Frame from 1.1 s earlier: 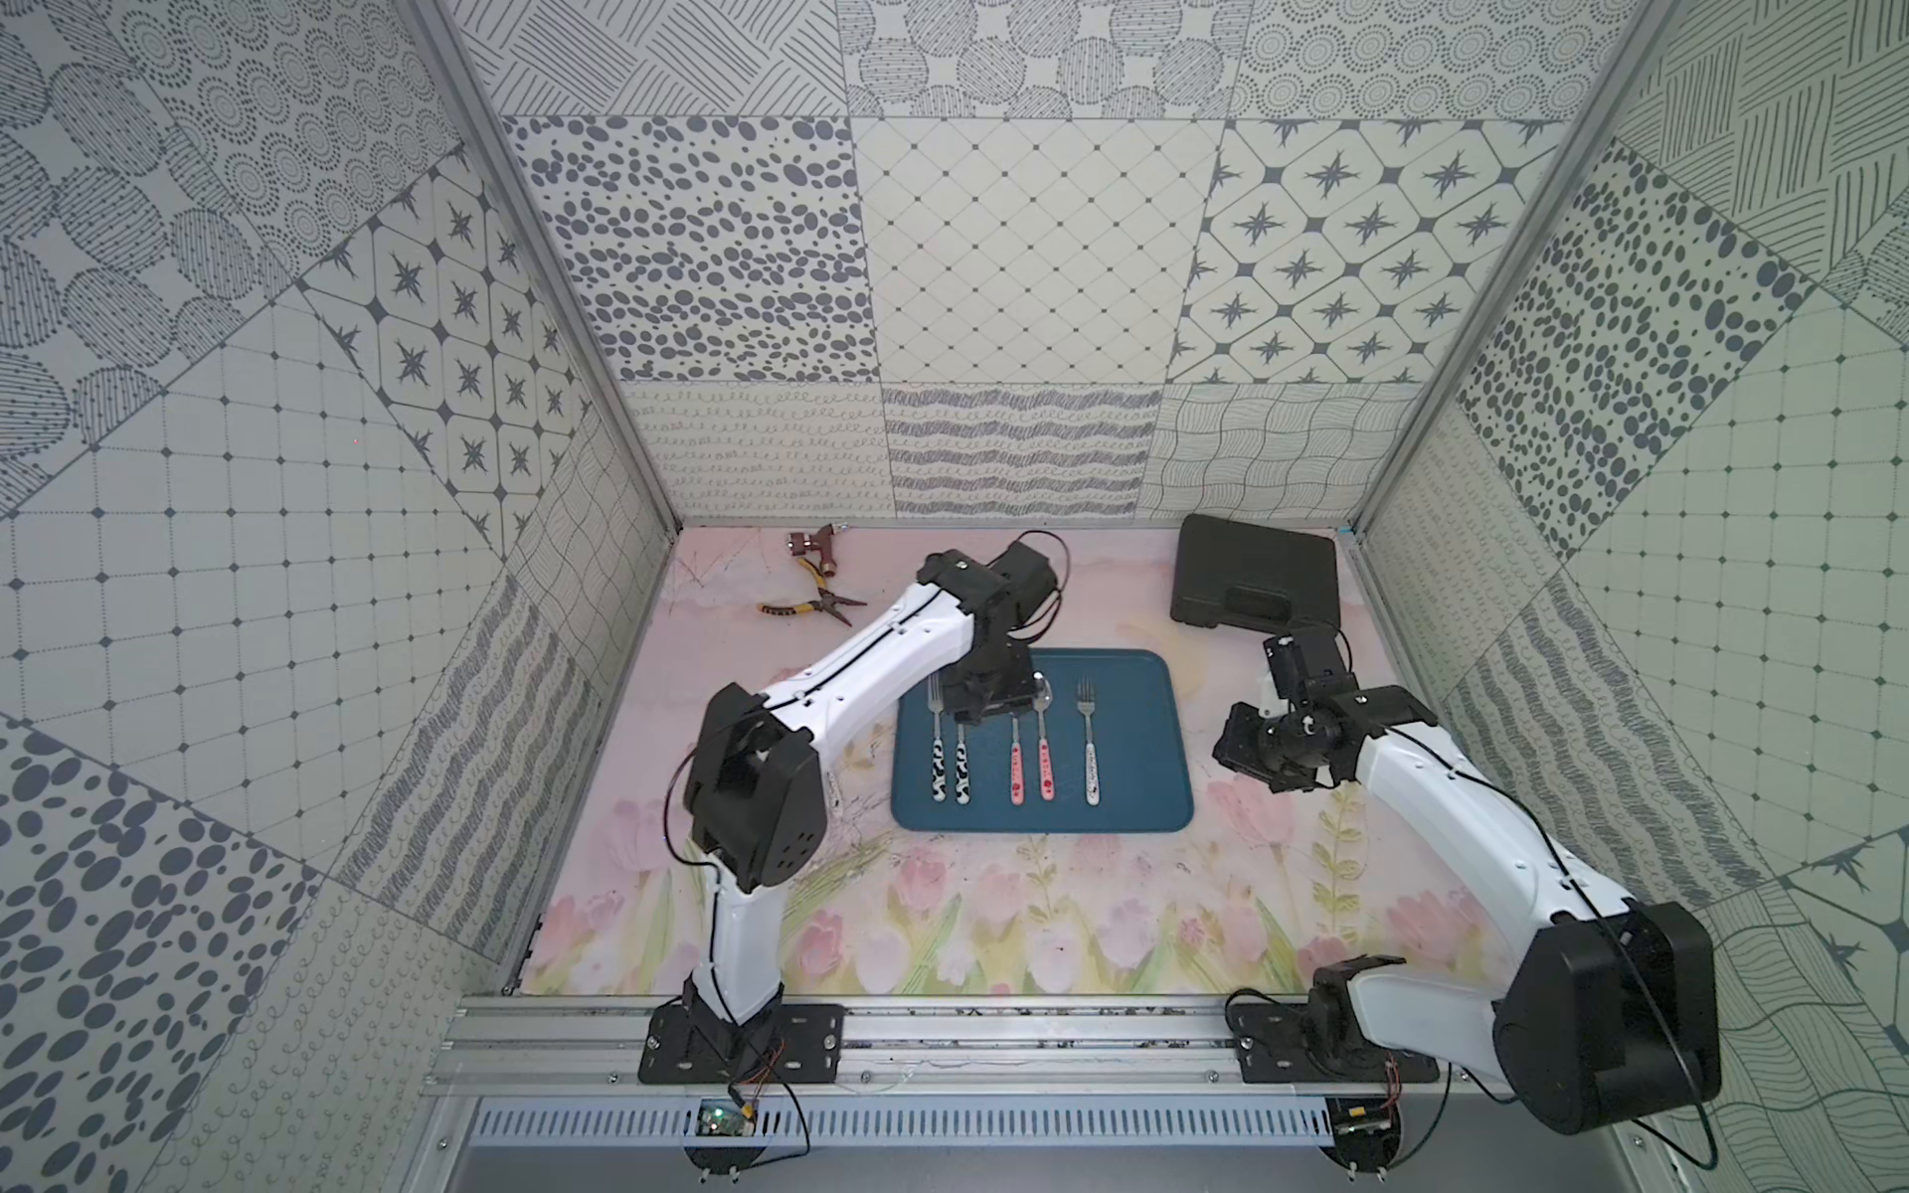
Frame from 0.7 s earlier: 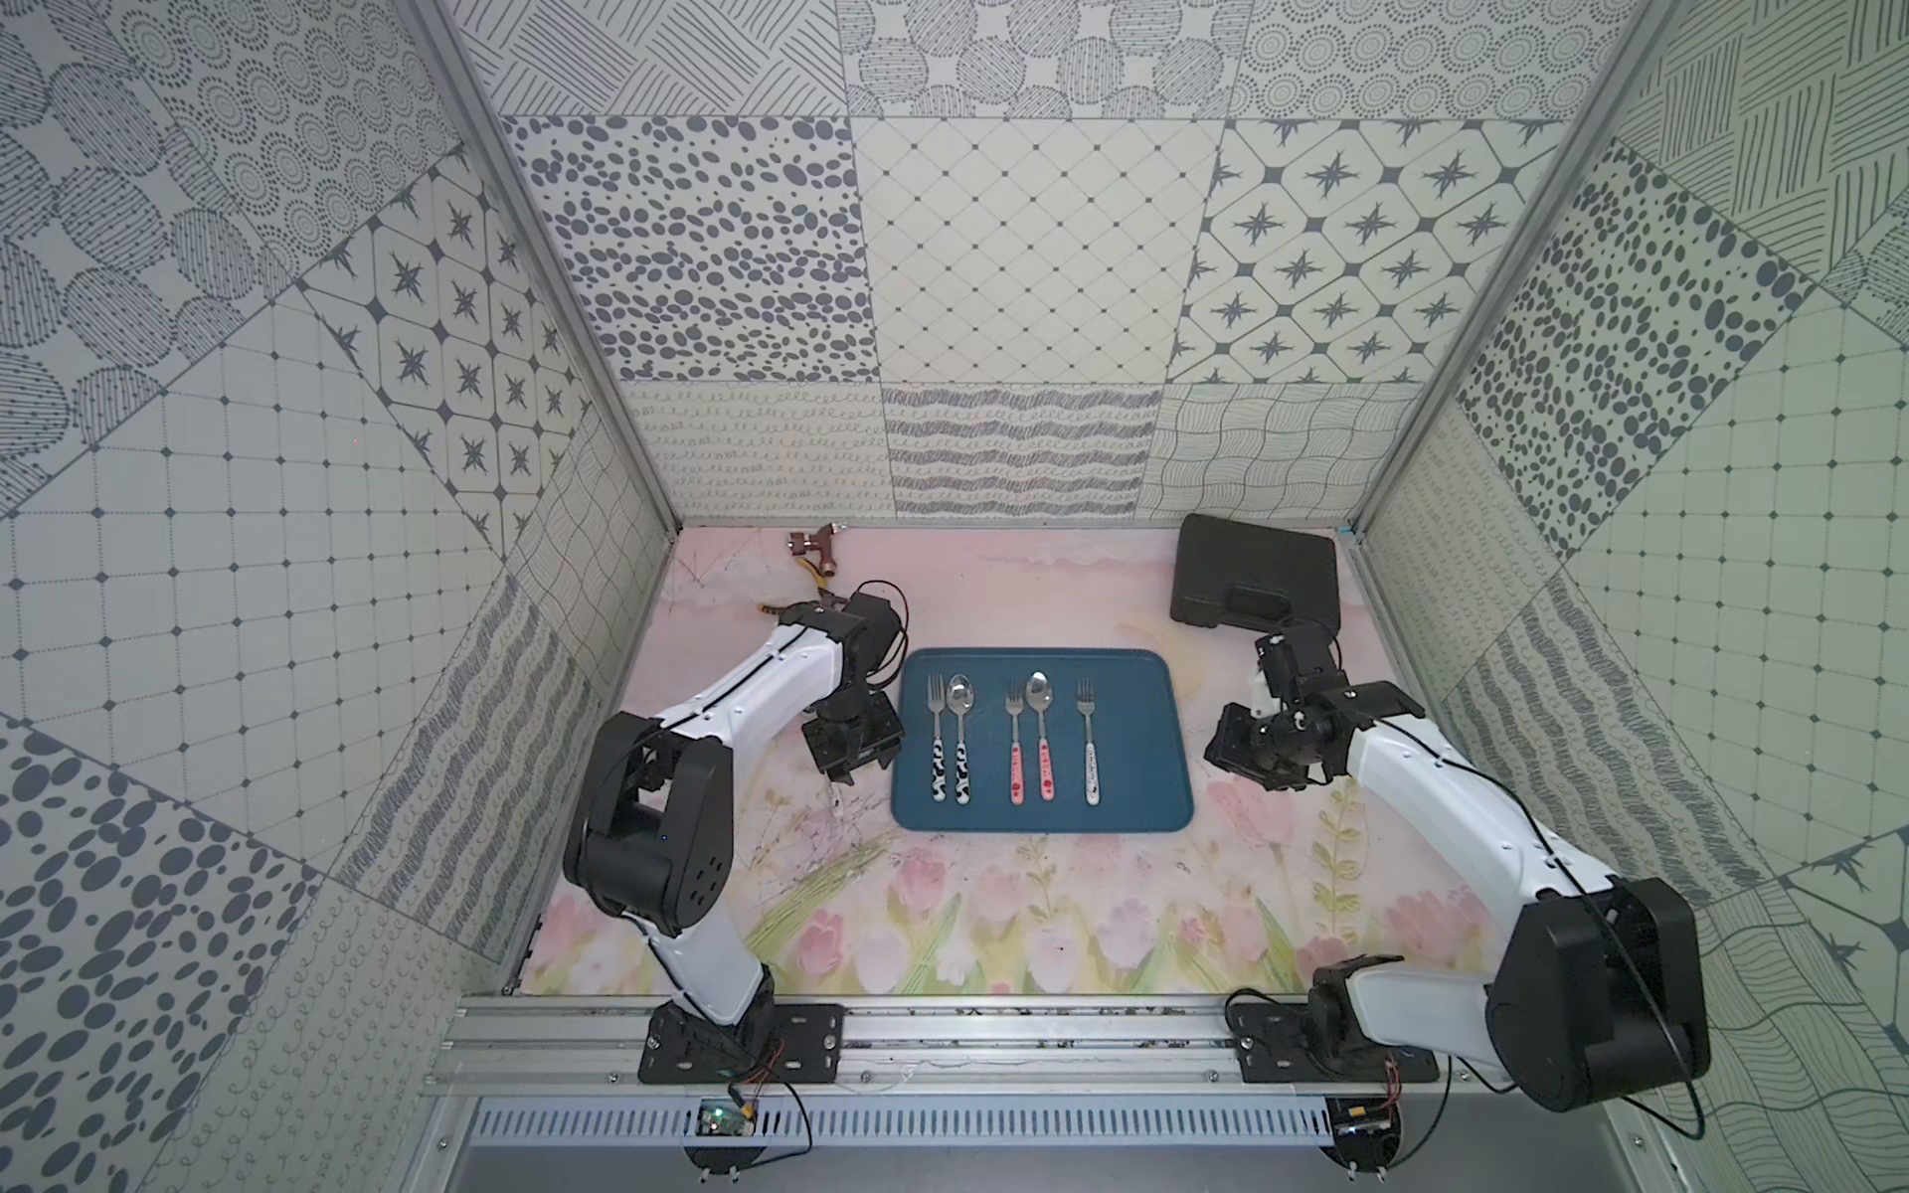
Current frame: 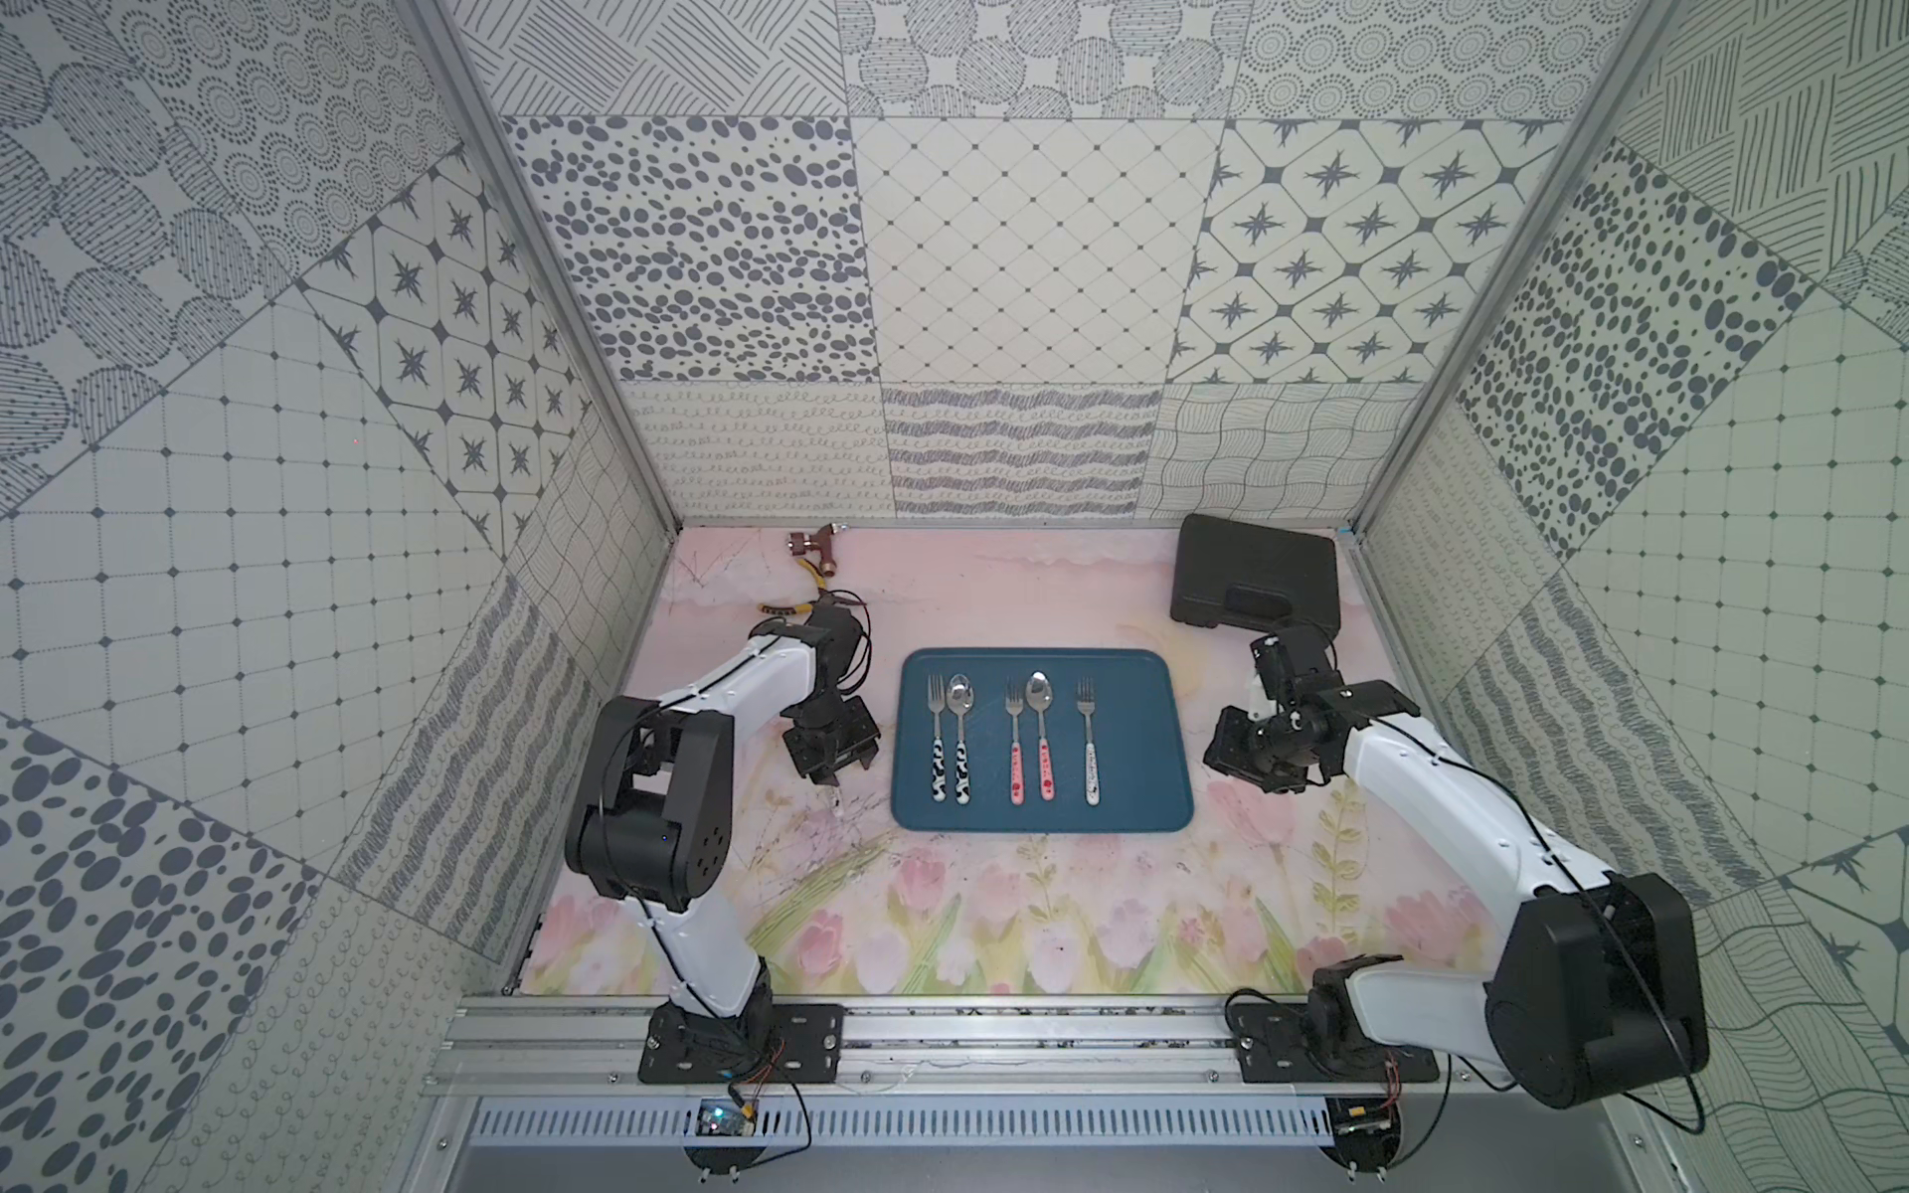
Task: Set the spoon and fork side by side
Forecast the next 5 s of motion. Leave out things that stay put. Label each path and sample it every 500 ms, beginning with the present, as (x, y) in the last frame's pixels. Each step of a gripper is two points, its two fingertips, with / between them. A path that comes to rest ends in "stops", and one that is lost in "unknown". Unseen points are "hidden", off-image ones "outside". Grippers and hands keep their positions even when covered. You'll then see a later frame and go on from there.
white-handled spoon: (835, 755) (835, 755) (835, 755) (846, 747) (879, 726) (995, 700) (1095, 713) (1114, 734) stops
left gripper: (820, 781)/(850, 772) (818, 786)/(846, 778) (822, 790)/(843, 785) (838, 783)/(853, 780) (873, 759)/(888, 759) (986, 732)/(1001, 732) (1089, 743)/(1104, 743) (1110, 761)/(1125, 761) (1107, 768)/(1122, 768) (1105, 769)/(1124, 769) (1128, 745)/(1145, 732)

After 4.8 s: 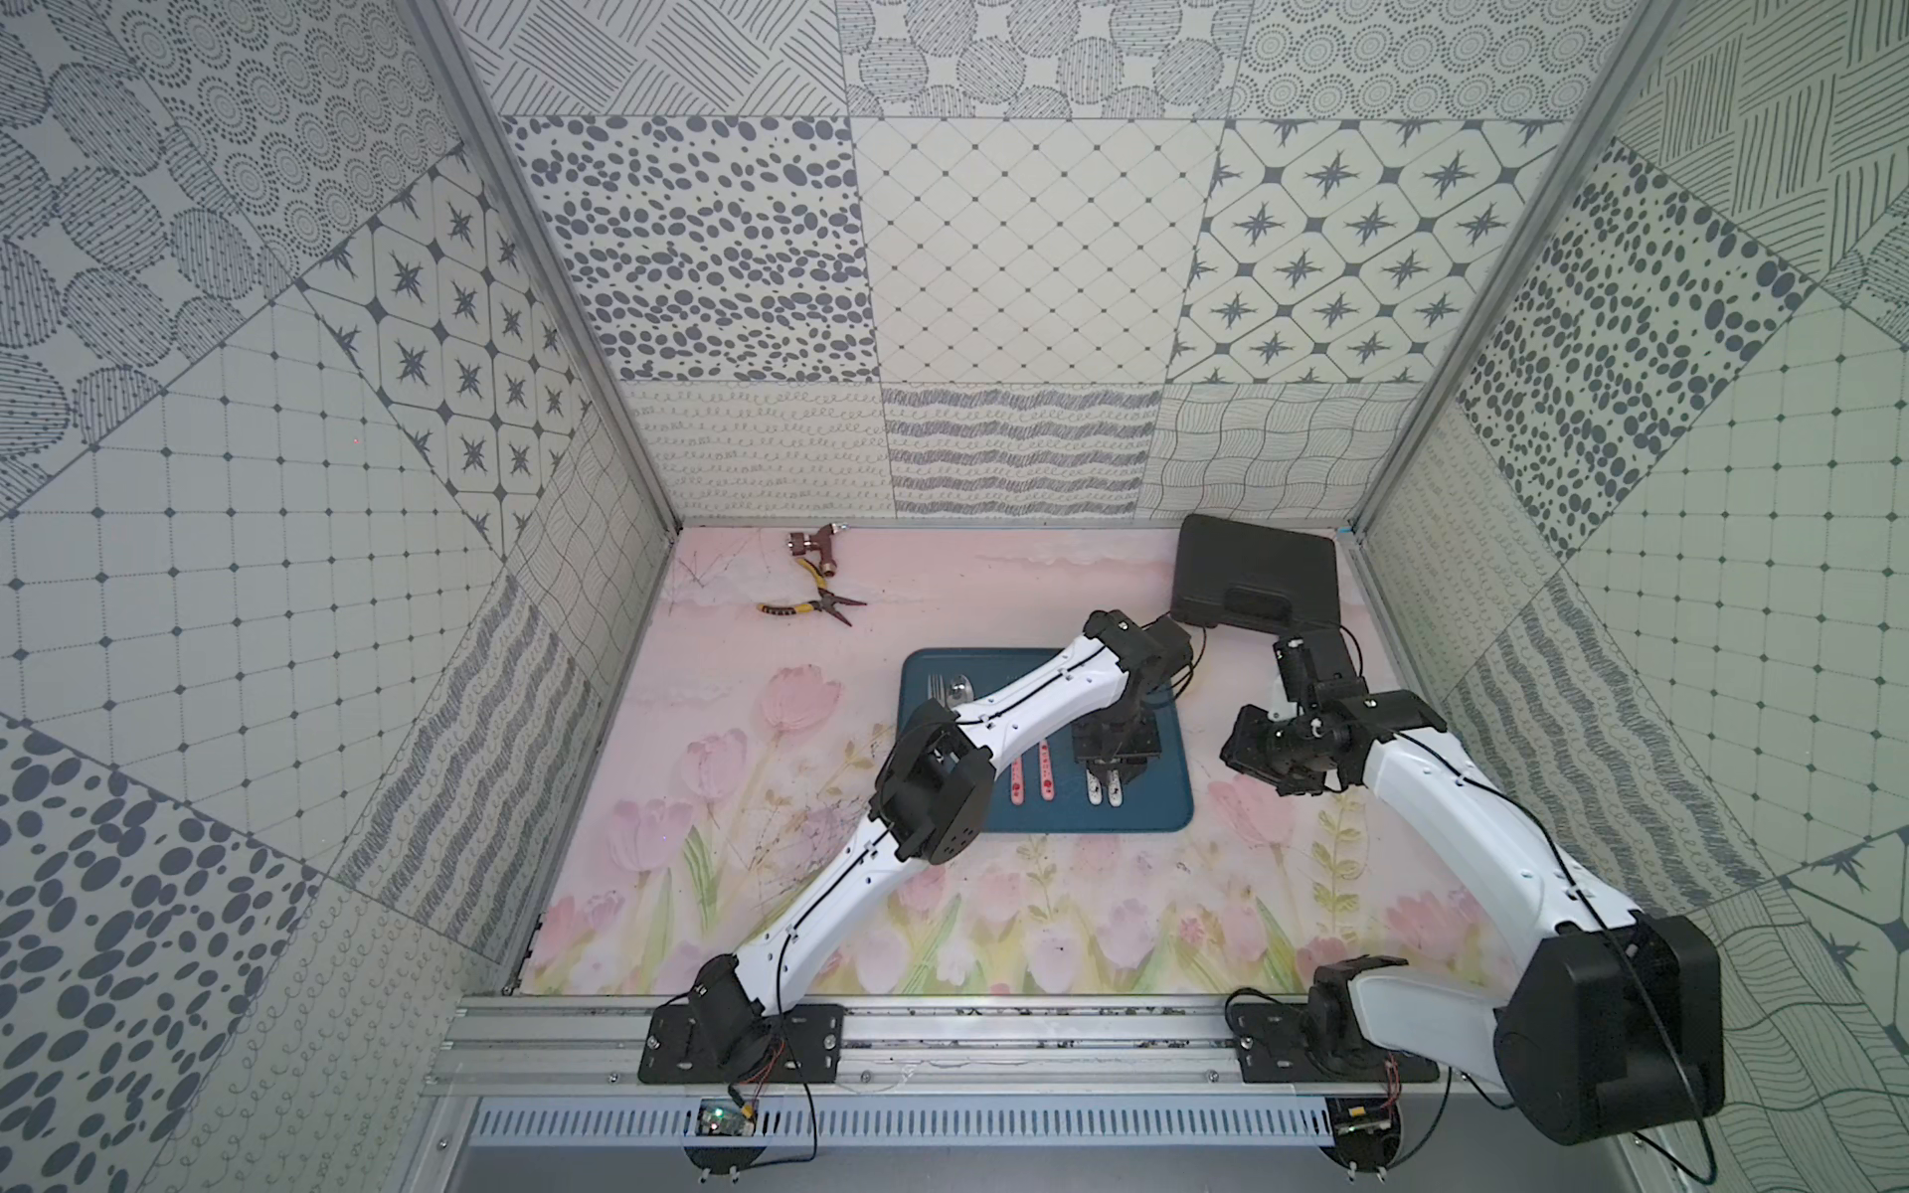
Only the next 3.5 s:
left gripper: (1104, 769)/(1127, 769) (1166, 707)/(1172, 675) (954, 678)/(945, 628) (843, 717)/(824, 666) (827, 771)/(813, 722) (842, 767)/(834, 720) (853, 753)/(850, 703) (856, 746)/(856, 692)
right gripper: (1220, 755)/(1238, 767) (1222, 747)/(1238, 762) (1247, 707)/(1262, 675) (1253, 719)/(1261, 667) (1227, 741)/(1233, 693) (1218, 732)/(1224, 682) stops

